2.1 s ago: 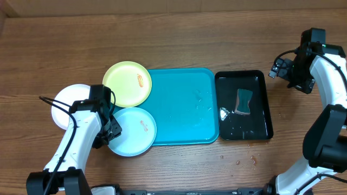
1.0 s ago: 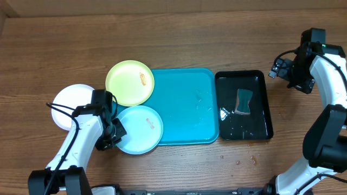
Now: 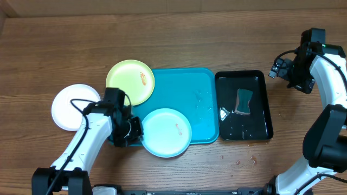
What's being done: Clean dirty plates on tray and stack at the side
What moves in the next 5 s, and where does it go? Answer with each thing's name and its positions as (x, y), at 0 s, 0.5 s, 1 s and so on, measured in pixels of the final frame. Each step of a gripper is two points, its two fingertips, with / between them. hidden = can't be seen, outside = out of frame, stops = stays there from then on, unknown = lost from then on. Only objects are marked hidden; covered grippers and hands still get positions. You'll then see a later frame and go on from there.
light blue plate: (166, 133) (182, 111) (183, 110) (184, 110) (185, 109) (183, 108) stops
robot's left gripper: (142, 139)/(142, 139) (157, 116)/(157, 116) (162, 116)/(162, 116) (166, 114)/(166, 114) (160, 114)/(160, 114) (157, 117)/(157, 117) stops
robot's right gripper: (271, 77)/(296, 88) (271, 77)/(296, 88) (271, 77)/(296, 88) (271, 77)/(296, 88) (261, 84)/(282, 95) (241, 92)/(258, 96) (238, 96)/(256, 98) (238, 101)/(251, 102) (239, 102)/(247, 103) (244, 104)/(245, 104) (246, 99)/(246, 99)

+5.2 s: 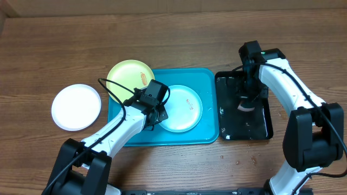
green sponge: (247, 101) (248, 105) (247, 106) (245, 107) (247, 103) (214, 96) (199, 101) (198, 105) (199, 105) stops
robot's left gripper: (155, 116)/(155, 116) (155, 116)/(155, 116) (154, 116)/(155, 116) (154, 116)/(155, 116) (155, 116)/(155, 116) (156, 116)/(156, 116) (156, 116)/(157, 116) (157, 116)/(158, 116) (159, 117)/(159, 117) stops
robot's right gripper: (246, 100)/(246, 100) (248, 107)/(248, 107) (244, 104)/(244, 104) (243, 107)/(244, 107) (245, 101)/(245, 101) (210, 94)/(210, 94) (195, 100)/(195, 100) (195, 103)/(195, 103) (196, 102)/(196, 102) (200, 103)/(200, 103) (201, 103)/(201, 103)

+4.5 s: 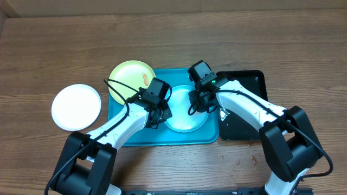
green sponge: (201, 105) (201, 105) (201, 106) (196, 108) (188, 110) (187, 106) (193, 104) (201, 102) (214, 96) (245, 102) (245, 108)
robot's right gripper: (200, 103)/(200, 103) (201, 103)/(201, 103) (196, 105)/(198, 104) (193, 107)/(194, 107) (182, 118)/(182, 118) (182, 108)/(182, 108) (191, 104)/(191, 104) (203, 105)/(203, 105) (213, 93)/(213, 93) (245, 103)/(245, 103) (236, 106)/(254, 106)

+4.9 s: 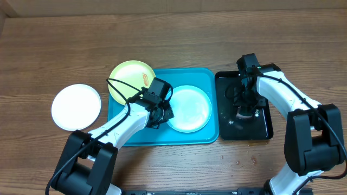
light blue plate: (189, 109) (188, 109) (188, 110) (178, 106) (183, 80) (207, 86) (230, 92) (240, 76) (243, 71) (250, 67) (247, 66)
robot's left gripper: (164, 116)/(164, 116) (161, 119)/(165, 117) (164, 118)/(164, 117) (154, 113)/(154, 113) (159, 87)/(159, 87) (187, 91)/(187, 91) (199, 89)/(199, 89) (207, 69)/(207, 69) (216, 61)/(216, 61) (235, 58)/(235, 58) (234, 57)/(234, 57)
robot's right gripper: (238, 107)/(252, 107) (254, 80)/(281, 86) (281, 79)/(307, 91) stops

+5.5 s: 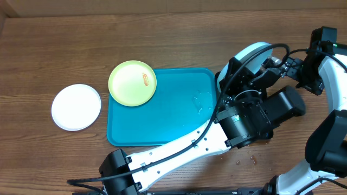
light blue plate: (246, 68) (241, 86) (197, 75) (125, 75) (81, 90) (68, 102) (74, 106) stops
robot's left gripper: (232, 59)/(232, 59) (214, 76)/(215, 76) (168, 75)/(168, 75) (98, 84)/(98, 84) (49, 105)/(49, 105) (43, 113)/(43, 113) (48, 123)/(54, 115) (63, 111)/(74, 99) (96, 89)/(110, 83) (104, 85)/(111, 83) (106, 88)/(112, 86)

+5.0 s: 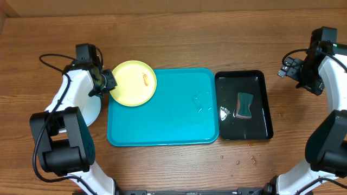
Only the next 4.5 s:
yellow plate: (132, 83) (133, 83) (138, 84) (156, 97) (179, 109) stops
robot's left gripper: (106, 88)/(112, 86) (107, 89)/(111, 88) (113, 90)/(113, 90) (133, 104)/(133, 104) (155, 112)/(155, 112) (153, 113)/(159, 112) (155, 115)/(158, 115) stops
robot's right gripper: (282, 77)/(307, 89) (282, 77)/(307, 89) (282, 77)/(307, 89) (282, 77)/(307, 89) (282, 77)/(307, 89) (282, 77)/(307, 89) (282, 77)/(307, 89) (282, 77)/(307, 89) (269, 74)/(291, 86) (248, 99)/(263, 104)

